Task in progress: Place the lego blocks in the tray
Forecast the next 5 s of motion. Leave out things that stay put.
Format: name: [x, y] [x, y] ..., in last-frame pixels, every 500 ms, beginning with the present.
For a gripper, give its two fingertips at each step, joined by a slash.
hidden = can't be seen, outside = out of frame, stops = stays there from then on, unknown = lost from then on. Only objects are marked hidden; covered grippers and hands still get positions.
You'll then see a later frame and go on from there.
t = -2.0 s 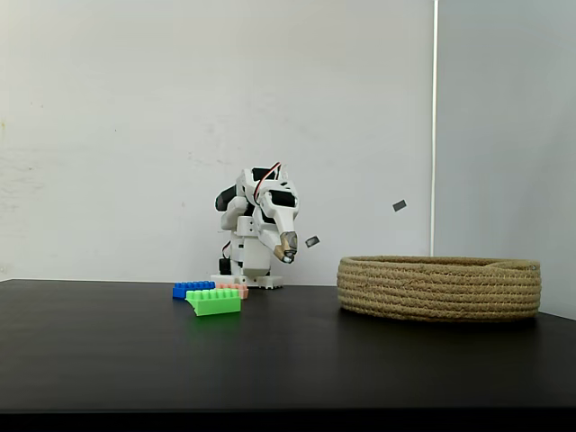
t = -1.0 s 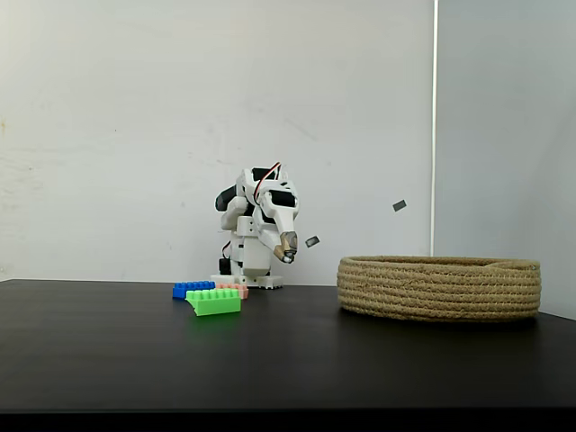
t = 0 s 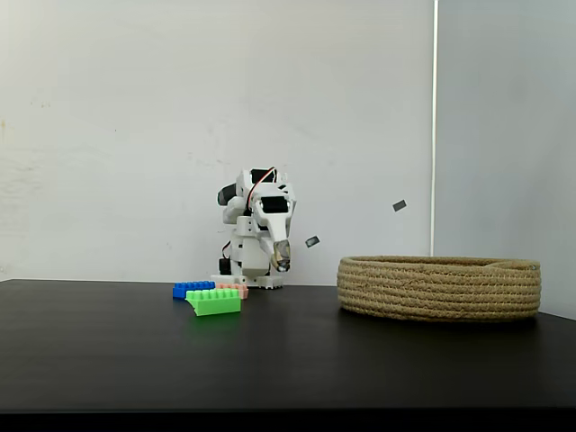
pink lego block: [231, 291] [231, 291] [231, 291] [233, 290] [236, 290] [263, 257] [356, 218] [393, 240] hidden hidden hidden
gripper: [290, 263]/[289, 263] [279, 270]/[248, 273] [257, 299]/[209, 301] [247, 307]/[200, 307] [243, 311]/[230, 311] [267, 270]/[253, 271] [374, 212]/[361, 215] [416, 243]/[399, 247] [386, 255]/[354, 257] [264, 253]/[229, 244] [220, 279]/[175, 272]

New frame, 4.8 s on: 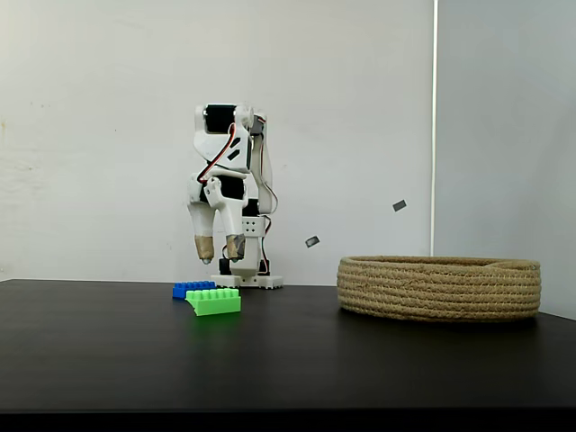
green lego block: [214, 301] [214, 301] [214, 301] [210, 301] [211, 281] [301, 210] [352, 220] hidden hidden hidden hidden
gripper: [222, 278]/[181, 272] [235, 291]/[185, 286] [222, 320]/[166, 315] [219, 332]/[177, 329] [233, 321]/[219, 321] [333, 208]/[322, 205] [383, 246]/[371, 246] [403, 263]/[370, 264] [312, 261]/[261, 266] [230, 257]/[176, 247] [197, 275]/[150, 269]

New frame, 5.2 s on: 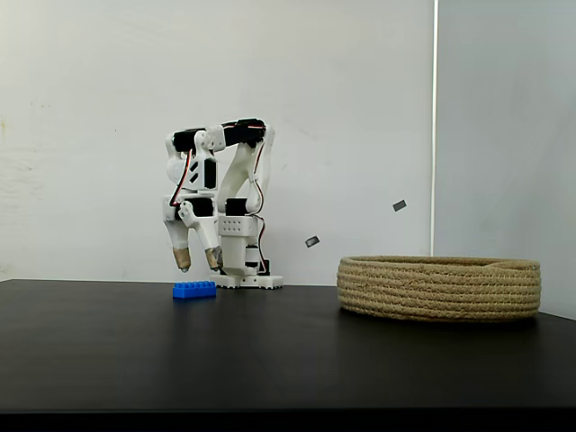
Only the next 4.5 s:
blue lego block: [194, 290] [194, 290] [188, 290] [268, 217] hidden hidden hidden hidden hidden hidden
gripper: [194, 284]/[149, 283] [196, 309]/[151, 315] [195, 314]/[184, 315] [280, 234]/[267, 232] [367, 230]/[353, 231] [400, 243]/[354, 253] [330, 250]/[303, 253] [280, 247]/[266, 245] [269, 278]/[268, 278] [271, 273]/[271, 273]

